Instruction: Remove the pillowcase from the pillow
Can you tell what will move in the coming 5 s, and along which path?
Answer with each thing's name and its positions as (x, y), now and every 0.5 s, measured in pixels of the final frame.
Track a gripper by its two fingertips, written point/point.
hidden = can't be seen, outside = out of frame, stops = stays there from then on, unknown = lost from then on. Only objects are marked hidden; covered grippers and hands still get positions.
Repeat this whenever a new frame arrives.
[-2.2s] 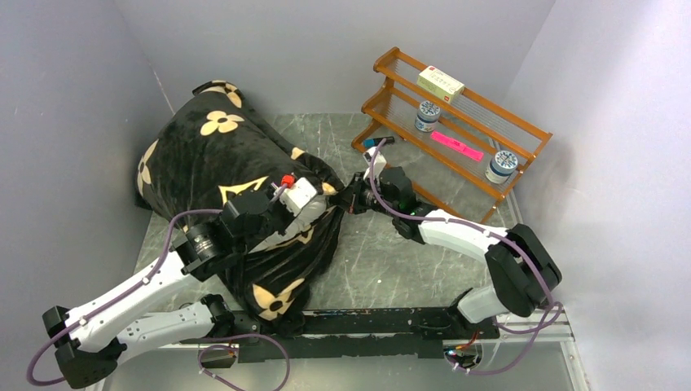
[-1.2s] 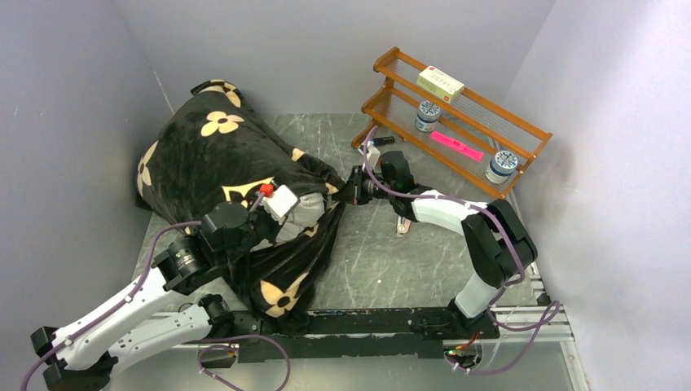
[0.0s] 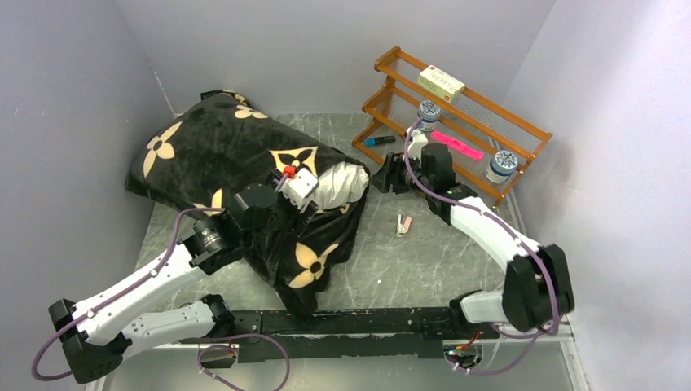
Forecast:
robot's left gripper: (292, 190)/(313, 210) (271, 193)/(298, 212) (275, 200)/(278, 202) (279, 203)/(280, 203) (280, 203)/(280, 203) (280, 203)/(280, 203) (282, 205)/(283, 205) (285, 207)/(285, 207) (291, 205)/(291, 205) (298, 205)/(309, 211) (316, 222)/(329, 230)
robot's right gripper: (368, 179)/(382, 177) (337, 215)/(349, 198) (305, 236)/(308, 212) (300, 242)/(300, 222) (301, 242)/(302, 222) (299, 234)/(301, 212) (305, 239)/(305, 232) (312, 247)/(312, 247) (320, 255)/(320, 255) stops

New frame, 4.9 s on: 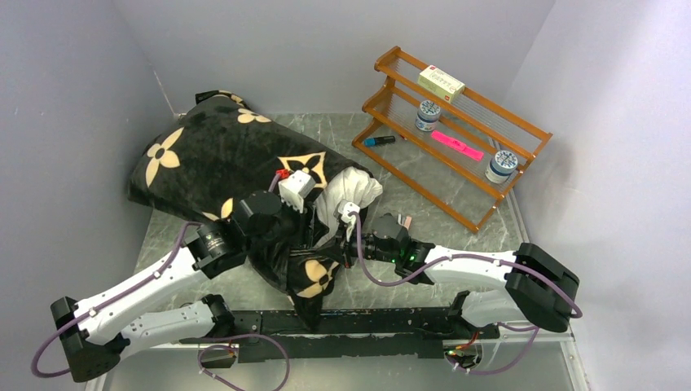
black pillowcase with tan flowers: (240, 186) (240, 186) (240, 186) (241, 185) (246, 183) (255, 177) stops
white pillow: (253, 179) (253, 179) (253, 179) (253, 179) (254, 174) (261, 168) stops
robot's left gripper: (316, 221)/(328, 229) (303, 221)/(327, 229) (300, 220)/(330, 229) (314, 219)/(317, 220) (317, 202)/(318, 202) (334, 190)/(335, 190) (332, 192)/(333, 192) stops
robot's right gripper: (317, 252)/(317, 251) (317, 252)/(317, 251) (319, 255)/(319, 255) (323, 254)/(323, 252) (324, 255)/(339, 242) (322, 213)/(348, 205) (324, 207)/(341, 206) (315, 214)/(326, 215) (316, 213)/(326, 215) (339, 203)/(353, 204) (328, 206)/(342, 206)

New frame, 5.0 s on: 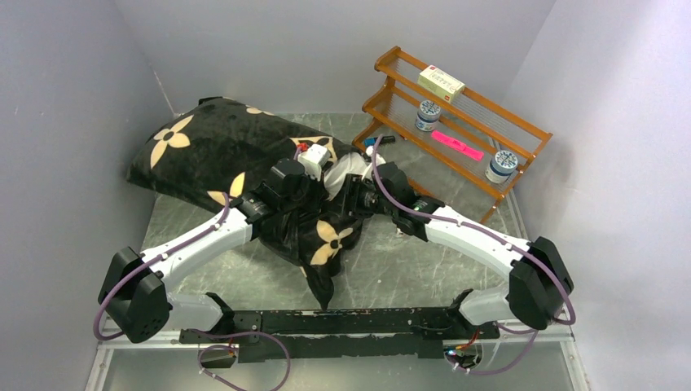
robot's right gripper: (327, 207)/(340, 207) (321, 214)/(332, 214) (334, 226)/(334, 226) (347, 243)/(347, 243) (343, 227)/(347, 227) (331, 204)/(351, 207) (327, 209)/(336, 211) (333, 234)/(333, 234) (336, 247)/(336, 247) (336, 249)/(336, 249) (341, 242)/(341, 242)

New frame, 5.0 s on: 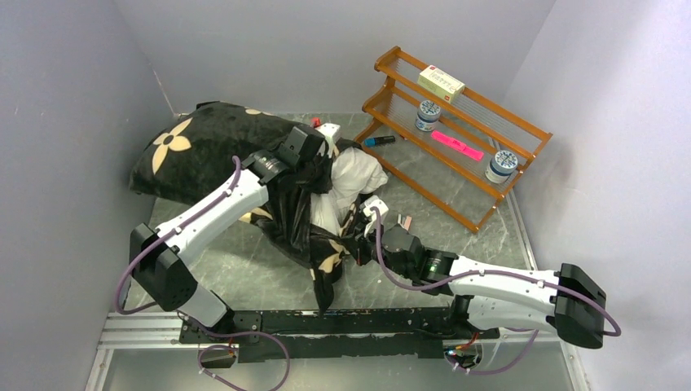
robot's left gripper: (329, 184)/(330, 184) (331, 169)/(332, 169) (328, 168)/(329, 168) (330, 162)/(330, 163) (326, 179)/(327, 179) (326, 179)/(327, 180) (326, 182)/(326, 182) (327, 182)/(327, 182) (320, 166)/(320, 166) (313, 151)/(313, 151) (316, 162)/(316, 162)
robot's right gripper: (341, 242)/(341, 242) (345, 237)/(345, 237) (344, 241)/(344, 241) (335, 271)/(342, 260) (325, 247)/(348, 230) (328, 227)/(355, 225) (323, 232)/(349, 231) (336, 250)/(355, 249) (362, 253)/(362, 253) (368, 262)/(371, 261) (339, 222)/(350, 222)

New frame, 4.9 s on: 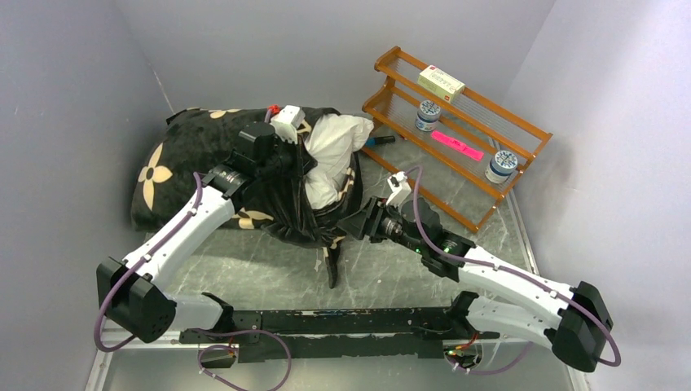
robot's left gripper: (316, 162)/(316, 162) (317, 165)/(317, 165) (317, 167)/(317, 167) (313, 174)/(314, 175) (310, 175)/(311, 175) (303, 165)/(303, 165) (322, 170)/(333, 176) (333, 204)/(360, 226) (338, 206)/(363, 230) (333, 209)/(357, 229) (338, 213)/(340, 214)
robot's right gripper: (339, 222)/(350, 222) (339, 211)/(348, 214) (340, 214)/(341, 214) (352, 233)/(352, 233) (352, 234)/(353, 234) (352, 236)/(353, 236) (360, 239)/(360, 239) stops

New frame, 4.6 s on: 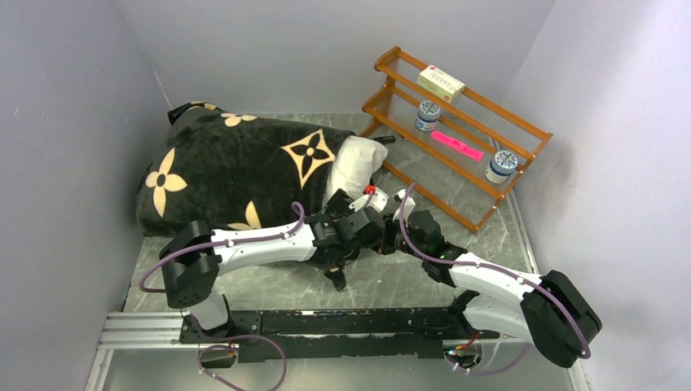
robot's left gripper: (330, 210)/(355, 228) (338, 213)/(339, 213) (328, 201)/(329, 202) (320, 196)/(321, 196) (319, 190)/(320, 190) (313, 193)/(314, 193) (315, 198)/(315, 199) (316, 200)/(316, 200) (316, 201)/(316, 201) (320, 205)/(321, 206) (325, 189)/(326, 189)
robot's right gripper: (360, 239)/(360, 239) (359, 238)/(359, 238) (351, 233)/(351, 233) (350, 230)/(350, 230) (346, 226)/(347, 226) (337, 238)/(349, 215) (324, 249)/(327, 219) (322, 246)/(324, 215) (319, 243)/(320, 218) (321, 238)/(321, 237) (325, 252)/(325, 251)

